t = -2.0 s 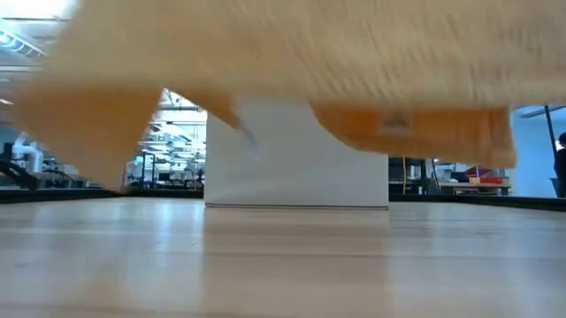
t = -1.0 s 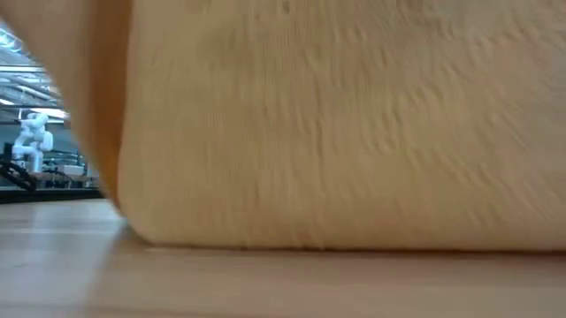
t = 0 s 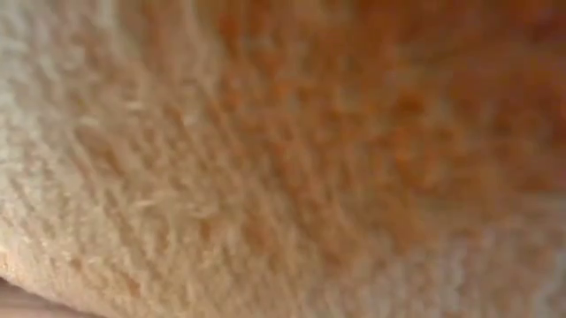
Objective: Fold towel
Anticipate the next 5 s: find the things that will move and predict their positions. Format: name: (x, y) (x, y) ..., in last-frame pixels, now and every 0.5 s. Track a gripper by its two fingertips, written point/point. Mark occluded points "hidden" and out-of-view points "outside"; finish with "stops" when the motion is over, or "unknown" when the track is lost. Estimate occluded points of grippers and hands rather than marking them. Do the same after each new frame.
orange woven towel: (285, 157) (285, 157) (285, 157) (285, 157) (285, 157) (286, 156) (289, 154) (291, 153) (300, 153) (311, 157) (314, 161)
robot's left gripper: outside (26, 0)/outside (39, 4)/outside (52, 7)/outside (53, 15)/outside (61, 26)/outside (102, 48)/(30, 31) (103, 48)/(32, 32) (114, 50)/(48, 35) (116, 51)/(52, 36) (121, 52)/(58, 38)
robot's right gripper: outside (457, 161)/(449, 161) (435, 197)/(434, 195) (440, 224)/(439, 223) (450, 168)/(450, 168) outside outside outside outside outside outside

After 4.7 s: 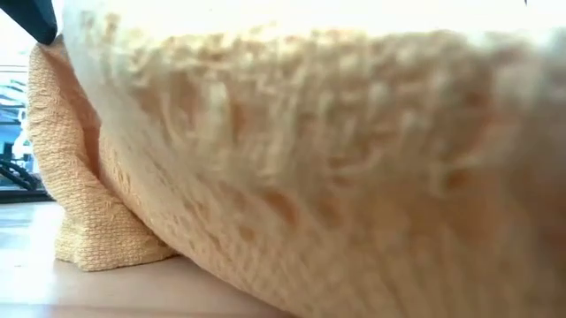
orange woven towel: (315, 159) (313, 162) (312, 166) (314, 168) (324, 168) (335, 167) (343, 163) (352, 158) (350, 164) (347, 168) (342, 171)
robot's left gripper: (118, 51)/(54, 37) (132, 57)/(76, 45) (138, 57)/(84, 44) (145, 47)/(91, 32) (148, 45)/(93, 29) (198, 67)/(166, 64) (270, 93)/(261, 92) (292, 141)/(289, 143) (292, 142)/(288, 144) (273, 167)/(268, 172) (299, 192)/(302, 192)
robot's right gripper: outside outside outside outside outside outside outside (541, 60)/(541, 60) outside outside outside

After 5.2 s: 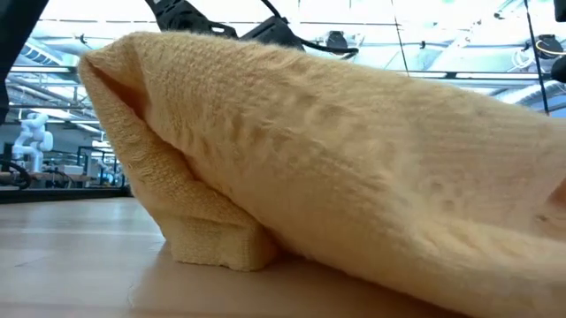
orange woven towel: (340, 172) (332, 167) (320, 162) (305, 153) (332, 148) (356, 148) (338, 168) stops
robot's left gripper: (299, 209)/(302, 210) (296, 214)/(296, 214) (301, 142)/(301, 142) (281, 121)/(281, 121) (300, 40)/(300, 40) (250, 74)/(250, 74) (203, 116)/(203, 116) (204, 125)/(202, 133) (213, 112)/(198, 118) (168, 26)/outside (174, 150)/(92, 142)
robot's right gripper: outside outside outside outside (526, 124)/(526, 123) (506, 116)/(505, 116) (491, 114)/(491, 113) (499, 116)/(498, 108) outside/(547, 89) outside outside

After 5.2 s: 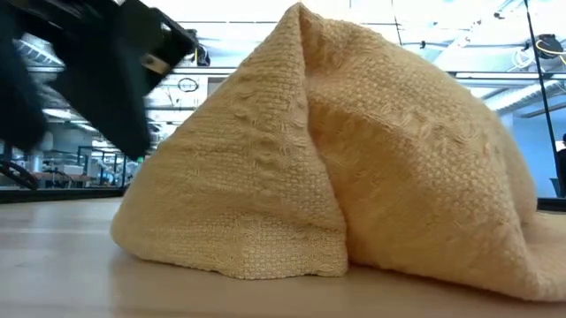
orange woven towel: (341, 168) (355, 167) (368, 166) (373, 179) (379, 191) (316, 146) (281, 152) (275, 164) (289, 170) (350, 187) (359, 187)
robot's left gripper: (145, 155)/(45, 148) (190, 254)/(125, 287) (226, 123)/(160, 116) (254, 233)/(209, 256) (258, 269)/(249, 277) (136, 132)/(134, 133) (75, 43)/(32, 36) outside outside (183, 236)/(107, 254) (218, 292)/(191, 310)

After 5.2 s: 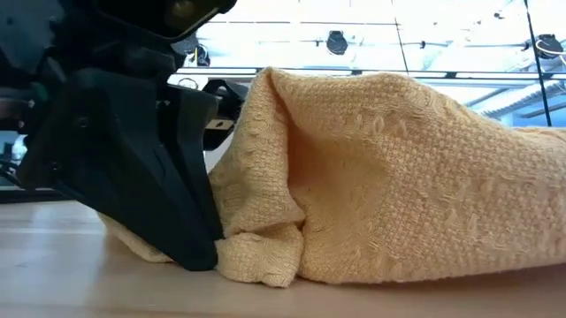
orange woven towel: (363, 187) (283, 146) (270, 150) (293, 240) (283, 243) (278, 243) (273, 244) stops
robot's left gripper: (210, 297)/(207, 299) outside outside outside (150, 138)/(129, 143) (175, 200)/(167, 206) (162, 214)/(151, 219) (189, 207)/(180, 212) (226, 184)/(224, 187) (223, 202)/(219, 203) (227, 207)/(225, 208)

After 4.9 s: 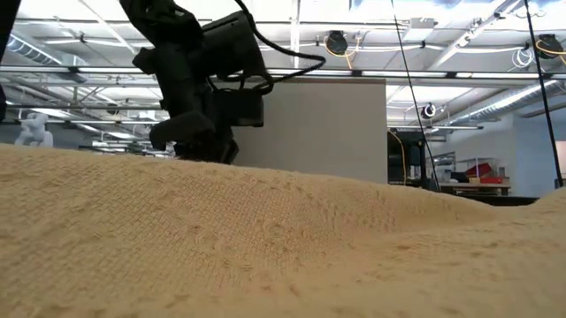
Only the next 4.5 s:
orange woven towel: (270, 242) (270, 239) (276, 241) (283, 245) (287, 247) stops
robot's left gripper: (226, 209)/(223, 211) (223, 208)/(223, 208) (221, 160)/(221, 160) (180, 157)/(180, 157) (172, 171)/(166, 173) (186, 172)/(176, 176) (193, 171)/(185, 176) (193, 171)/(185, 175) (215, 168)/(208, 172) (234, 163)/(228, 166)

